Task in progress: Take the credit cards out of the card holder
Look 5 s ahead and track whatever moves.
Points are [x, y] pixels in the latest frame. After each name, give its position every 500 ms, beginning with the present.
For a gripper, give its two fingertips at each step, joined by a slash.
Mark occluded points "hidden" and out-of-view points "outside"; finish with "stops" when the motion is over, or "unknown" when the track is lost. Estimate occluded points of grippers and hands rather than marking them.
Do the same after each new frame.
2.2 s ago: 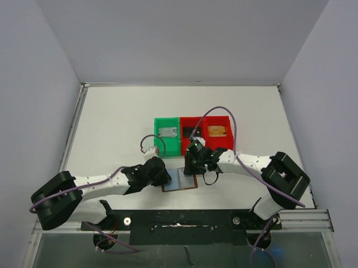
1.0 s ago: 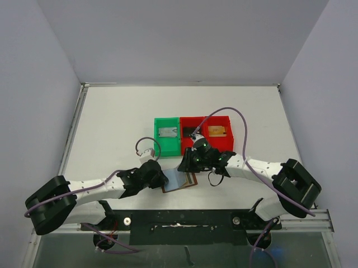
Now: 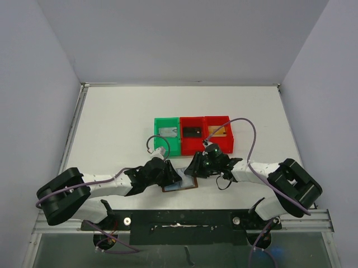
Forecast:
silver credit card: [187, 178] [186, 178] [186, 178] [185, 179] [185, 179] [184, 179] [183, 179] [182, 180] stops
robot's left gripper: [178, 180]/[181, 179] [179, 180]/[181, 179] [180, 180]/[181, 180] [179, 181]/[179, 181] [175, 181]/[175, 181] [177, 179]/[180, 178] [179, 179]/[180, 178] [173, 180]/[176, 178] [175, 180]/[177, 178] [175, 180]/[175, 180] [172, 181]/[172, 181]

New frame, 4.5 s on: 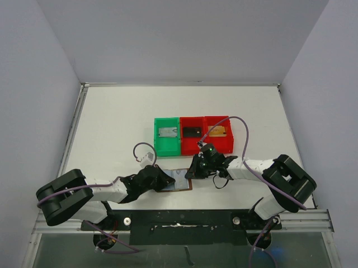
silver credit card: [181, 180] [180, 180] [178, 180] [177, 181] [176, 181] [174, 181] [173, 181] [172, 181] [172, 181] [171, 180] [169, 172]
robot's left gripper: [175, 180]/[175, 180] [172, 181]/[172, 181] [170, 182]/[170, 182] [170, 182]/[170, 182] [168, 181]/[168, 181] [169, 182]/[171, 181] [167, 181]/[167, 181] [166, 183]/[168, 182] [168, 182]/[169, 182] [167, 180]/[167, 180] [164, 176]/[164, 176]
robot's right gripper: [186, 177]/[186, 177] [185, 178]/[186, 178] [185, 177]/[186, 177] [178, 174]/[181, 174] [176, 179]/[179, 179] [176, 179]/[178, 179] [176, 178]/[179, 178] [177, 179]/[179, 179] [177, 179]/[178, 179] [177, 178]/[179, 178] [174, 166]/[182, 166]

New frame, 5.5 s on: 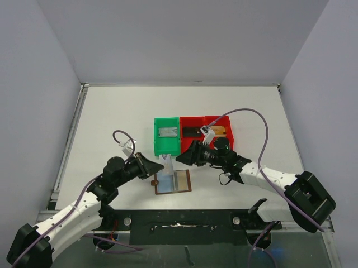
robot's left gripper: [164, 166]/[164, 166] [165, 166]/[165, 166] [165, 164]/[165, 164] [164, 163]/[164, 163] [148, 161]/[155, 156] [142, 174]/[151, 167] stops
robot's right gripper: [176, 159]/[182, 159] [171, 160]/[175, 160] [169, 161]/[169, 161] [169, 160]/[169, 160] [173, 140]/[173, 140] [168, 135]/[168, 135] [166, 131]/[166, 131] [168, 126]/[168, 126] [169, 131]/[169, 129] [169, 133]/[170, 128] [168, 134]/[170, 127]

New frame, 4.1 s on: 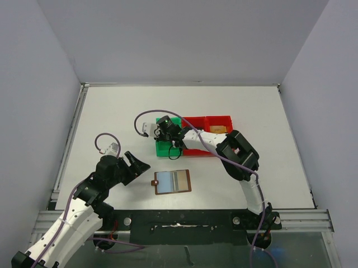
robot's left gripper: [140, 173]/[149, 166] [140, 173]/[149, 166] [141, 174]/[150, 167] [142, 175]/[151, 168] [142, 174]/[151, 167] [142, 174]/[151, 167] [142, 174]/[151, 167] [142, 174]/[150, 167] [143, 174]/[151, 167] [148, 183]/[156, 177] [153, 186]/[159, 183]
robot's right gripper: [169, 132]/[169, 129] [169, 133]/[171, 127] [168, 134]/[170, 127] [164, 127]/[167, 121] [163, 133]/[165, 133] [166, 140]/[168, 140] [167, 137]/[170, 137] [165, 137]/[169, 136] [162, 138]/[172, 135] [178, 172]/[188, 172] [178, 175]/[186, 175]

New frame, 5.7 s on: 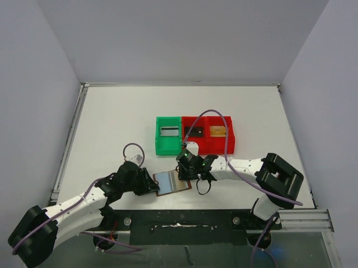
robot's left gripper: [156, 189]/[159, 188] [156, 189]/[158, 188] [157, 187]/[159, 186] [157, 187]/[159, 186] [163, 175]/[166, 174] [166, 175]/[169, 174] [167, 176]/[171, 174] [164, 178]/[170, 176] [154, 183]/[163, 180] [156, 184]/[164, 182] [157, 184]/[164, 183]
robot's right gripper: [179, 176]/[182, 176] [177, 174]/[178, 174] [172, 175]/[174, 175] [173, 175]/[179, 175] [178, 173]/[182, 174] [181, 173]/[182, 173] [178, 171]/[179, 172] [179, 169]/[184, 171] [179, 177]/[186, 177] [178, 177]/[185, 177] [177, 175]/[182, 175]

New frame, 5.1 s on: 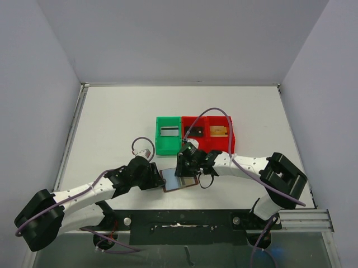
robot's left gripper: [158, 184]/[164, 183] [157, 185]/[164, 184] [157, 183]/[165, 182] [160, 183]/[167, 183] [160, 183]/[167, 183] [161, 183]/[167, 183] [161, 183]/[167, 183] [160, 183]/[167, 183] [161, 184]/[167, 183] [157, 181]/[164, 180] [160, 178]/[167, 176]
robot's right gripper: [176, 175]/[180, 175] [180, 173]/[187, 173] [184, 174]/[193, 174] [186, 174]/[189, 174] [186, 173]/[188, 172] [187, 173]/[189, 173] [187, 174]/[188, 174] [183, 174]/[185, 173] [178, 174]/[181, 174] [164, 174]/[170, 174] [176, 173]/[181, 174]

